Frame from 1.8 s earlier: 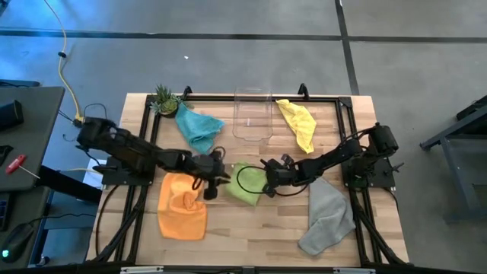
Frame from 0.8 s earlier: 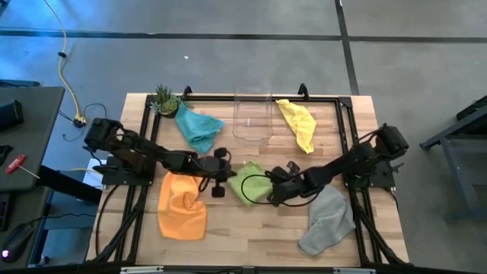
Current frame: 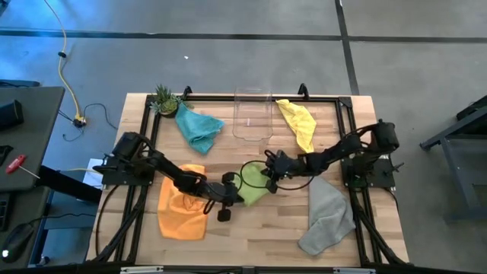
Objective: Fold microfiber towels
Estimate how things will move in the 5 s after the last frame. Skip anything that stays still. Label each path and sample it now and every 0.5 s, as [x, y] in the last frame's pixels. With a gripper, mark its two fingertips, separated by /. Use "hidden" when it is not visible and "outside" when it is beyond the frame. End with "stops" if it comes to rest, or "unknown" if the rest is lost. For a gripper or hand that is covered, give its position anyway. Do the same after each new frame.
robot's left gripper: [243, 201]/[243, 201] [239, 197]/[239, 197] [232, 186]/[232, 186] [238, 190]/[238, 190] [236, 186]/[236, 186] [232, 189]/[232, 191] [233, 190]/[232, 200] [237, 191]/[236, 196] [236, 194]/[236, 194] [242, 190]/[242, 190] [244, 190]/[244, 190]
robot's right gripper: [261, 173]/[261, 173] [265, 176]/[265, 176] [267, 185]/[267, 185] [261, 176]/[261, 176] [264, 173]/[264, 173] [263, 172]/[263, 172] [263, 171]/[263, 171] [263, 172]/[263, 172] [263, 181]/[265, 174] [252, 196]/[254, 183] [253, 193]/[254, 182]

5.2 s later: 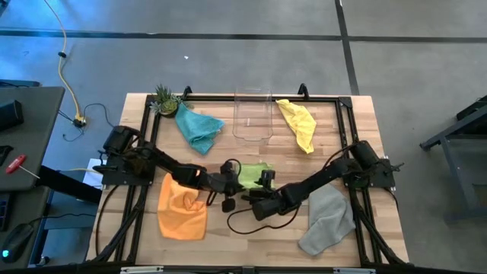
green towel: [255, 178] [256, 178] [255, 168] [254, 157] [251, 116] [252, 104] [253, 103] [253, 113] [252, 118] [252, 122] [252, 125]
robot's left gripper: [246, 189]/[246, 189] [246, 189]/[246, 192] [227, 171]/[228, 179] [217, 156]/[218, 162] stops
robot's right gripper: [253, 192]/[255, 182] [255, 188]/[255, 187] [254, 186]/[254, 186] [254, 160]/[254, 160] [254, 110]/[254, 110] [253, 97]/[253, 97] [254, 100]/[254, 100] [249, 117]/[249, 116] [249, 128]/[250, 118] [253, 123]/[253, 122] [256, 123]/[256, 123]

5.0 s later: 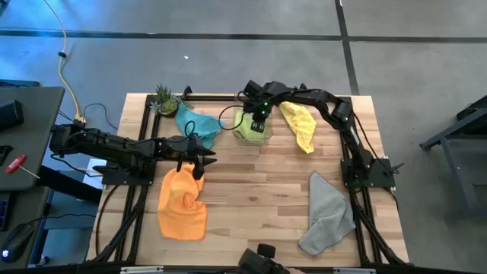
green towel: [252, 125] [253, 124] [255, 122] [257, 122] [261, 121] [263, 119] [263, 119] [260, 119] stops
clear plastic container: [253, 116] [255, 115] [258, 114] [260, 114] [263, 114] [264, 114] [264, 114] [261, 114] stops
robot's left gripper: [215, 154]/[217, 160] [215, 154]/[217, 160] [215, 155]/[216, 160] [215, 155]/[216, 160] [215, 155]/[216, 160] [214, 155]/[215, 160] [213, 156]/[214, 161] [214, 157]/[214, 159] [214, 159]/[214, 159] [201, 179]/[200, 184] [193, 219]/[193, 227]
robot's right gripper: [256, 123]/[256, 123] [258, 119]/[258, 119] [256, 113]/[256, 113] [261, 124]/[261, 124] [265, 122]/[265, 122] [267, 115]/[267, 115] [291, 117]/[291, 117] [279, 118]/[279, 118] [278, 118]/[278, 118] [270, 144]/[270, 144] [271, 154]/[271, 154]

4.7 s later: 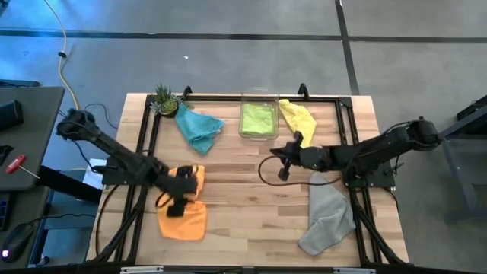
orange towel: [182, 204] [182, 204] [182, 203] [183, 197] [190, 190] [200, 182] [209, 177] [211, 179] [215, 178] [221, 176] [231, 171]
robot's left gripper: [196, 196]/[194, 203] [196, 228]/[196, 240] [202, 229]/[206, 241] [193, 221]/[194, 221] [200, 187]/[200, 187] [212, 162]/[212, 162] [215, 157]/[216, 157] [216, 163]/[216, 163] [217, 166]/[217, 166] [210, 161]/[210, 161] [207, 161]/[207, 161]
robot's right gripper: [270, 151]/[270, 151] [271, 157]/[271, 157] [273, 162]/[273, 162] [274, 164]/[274, 164] [272, 168]/[272, 168] [257, 194]/[257, 186] [234, 192]/[236, 182] [233, 175]/[237, 164] [226, 170]/[227, 164] [235, 164]/[235, 163] [252, 151]/[252, 151]

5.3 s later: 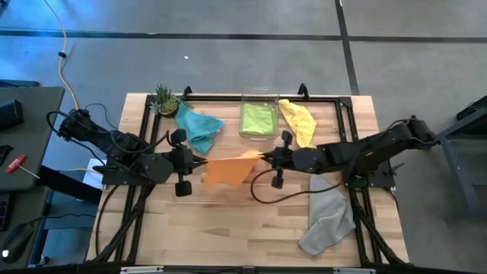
orange towel: [232, 168] [236, 185] [240, 202] [242, 198] [237, 190] [235, 184] [235, 184] [243, 186] [244, 186] [245, 186] [250, 186]
robot's left gripper: [207, 161]/[207, 161] [203, 170]/[203, 170] [204, 199]/[204, 199] [199, 170]/[199, 170] [196, 161]/[196, 161] [193, 158]/[197, 163] [197, 183]/[197, 184] [203, 188]/[203, 188] [218, 183]/[218, 183] [220, 156]/[220, 156] [214, 168]/[214, 168]
robot's right gripper: [258, 156]/[258, 156] [268, 174]/[268, 174] [276, 197]/[276, 197] [267, 175]/[267, 175] [269, 165]/[272, 158] [271, 184]/[271, 182] [271, 199]/[271, 199] [288, 186]/[288, 186] [262, 183]/[262, 183] [257, 183]/[257, 183] [265, 177]/[265, 177]

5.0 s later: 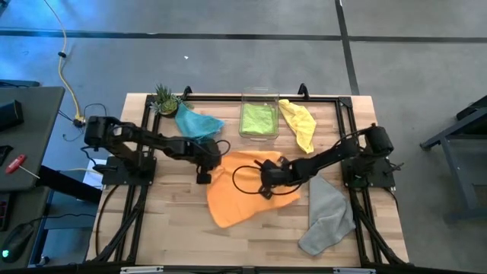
orange towel: [250, 186] [247, 199] [247, 203] [246, 203] [246, 203] [246, 203] [246, 203] [246, 202] [246, 201] stops
robot's left gripper: [214, 168]/[214, 168] [210, 200]/[210, 200] [223, 191]/[223, 191] [232, 176]/[232, 176] [227, 161]/[227, 161] [230, 177]/[230, 177] [229, 159]/[229, 159] [234, 169]/[234, 169] [240, 160]/[240, 160] [236, 154]/[236, 154] [226, 161]/[226, 161]

